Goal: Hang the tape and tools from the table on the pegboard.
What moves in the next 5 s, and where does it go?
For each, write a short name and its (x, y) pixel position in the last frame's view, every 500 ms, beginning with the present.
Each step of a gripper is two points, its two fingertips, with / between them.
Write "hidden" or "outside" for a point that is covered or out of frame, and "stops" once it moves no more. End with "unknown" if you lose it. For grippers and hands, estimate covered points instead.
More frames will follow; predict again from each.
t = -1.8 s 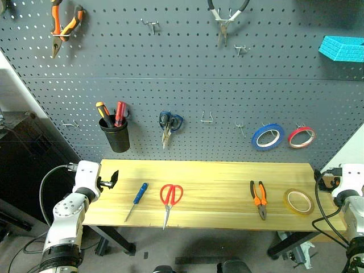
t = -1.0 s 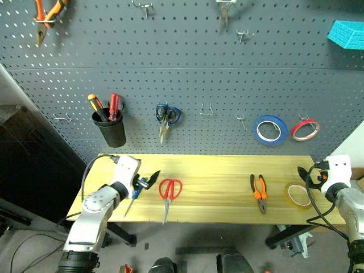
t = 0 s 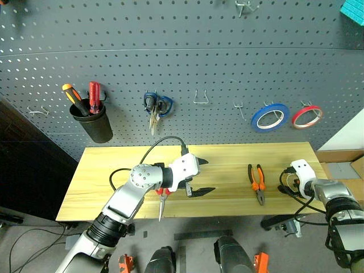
yellow tape roll: (296, 184) (293, 187) (270, 157) (246, 128) (243, 117) (242, 118) (239, 117) (236, 117) (234, 117) (237, 116) (239, 115)
orange and black pliers: (258, 184) (255, 185) (257, 186) (259, 186) hidden hidden hidden hidden (250, 184) (207, 127) (193, 74)
left gripper: (216, 188)/(209, 163) (213, 194)/(208, 168) (208, 174)/(197, 151) (202, 154)/(186, 134) (199, 159)/(184, 138) (196, 173)/(185, 150) (195, 174)/(185, 151) (195, 175)/(184, 152) (195, 176)/(184, 154) (175, 154)/(157, 138) (176, 139)/(155, 125)
right gripper: (278, 188)/(297, 181) (277, 191)/(288, 185) (254, 166)/(263, 161) (231, 141)/(239, 136) (232, 147)/(248, 143) (235, 174)/(266, 172) (240, 177)/(264, 175) (243, 181)/(260, 179) (247, 184)/(256, 183) (204, 137)/(212, 133) (191, 91)/(198, 87)

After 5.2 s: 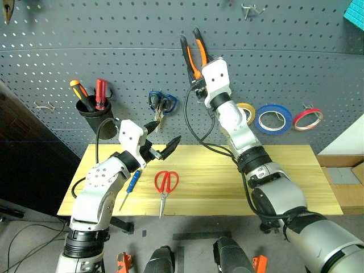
orange and black pliers: (197, 63) (204, 82) (206, 92) (207, 92) (206, 92) (207, 92) (207, 92) (209, 92) (209, 92) (208, 92) (206, 91)
red-handled scissors: (166, 188) (166, 188) (166, 188) (167, 187) (167, 187) (163, 176) (159, 164) (152, 136) (153, 108) (157, 110) (157, 111)
left gripper: (181, 135)/(160, 121) (181, 133)/(159, 120) (177, 146)/(157, 136) (169, 195)/(147, 190) (172, 196)/(155, 193) (167, 185)/(155, 183) (161, 172)/(153, 170) (151, 149)/(142, 144) (151, 123)/(142, 116) (155, 125)/(145, 119) (151, 139)/(135, 134)
right gripper: (194, 81)/(202, 77) (200, 98)/(209, 94) (199, 117)/(222, 110) (188, 175)/(203, 158) (189, 181)/(203, 163) (190, 179)/(203, 161) (191, 177)/(203, 157) (189, 173)/(201, 150) (183, 164)/(197, 140) (181, 161)/(194, 136) (179, 161)/(194, 139)

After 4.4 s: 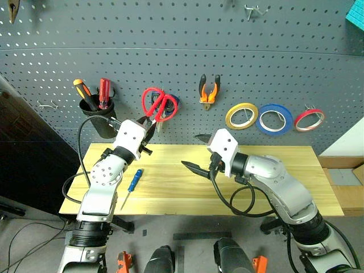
yellow tape roll: (242, 116) (240, 116) (238, 115) (236, 114) (239, 109) (240, 108) (243, 112) (242, 118) (240, 119) (237, 120) (234, 122)
orange and black pliers: (209, 92) (206, 91) (204, 91) (202, 90) (205, 84) (204, 82) (210, 87) (210, 93) (208, 95) (206, 97) (204, 100)
blue screwdriver: (133, 186) (131, 187) (130, 187) (129, 187) (128, 182) (124, 183) (119, 149) (67, 63) (72, 58) (94, 88) (107, 110)
left gripper: (156, 122)/(147, 116) (152, 136)/(137, 131) (147, 151)/(127, 147) (138, 171)/(114, 167) (136, 178)/(116, 175) (129, 180)/(120, 178) (124, 147)/(116, 146) (75, 61)/(62, 60) (79, 55)/(67, 54) (90, 68)/(71, 68) (102, 84)/(75, 84)
right gripper: (181, 161)/(194, 136) (179, 161)/(194, 138) (178, 161)/(194, 140) (177, 165)/(193, 146) (170, 182)/(186, 161) (170, 176)/(185, 154) (156, 165)/(169, 137) (148, 144)/(163, 116) (142, 135)/(158, 108) (145, 127)/(163, 102) (164, 119)/(183, 97)

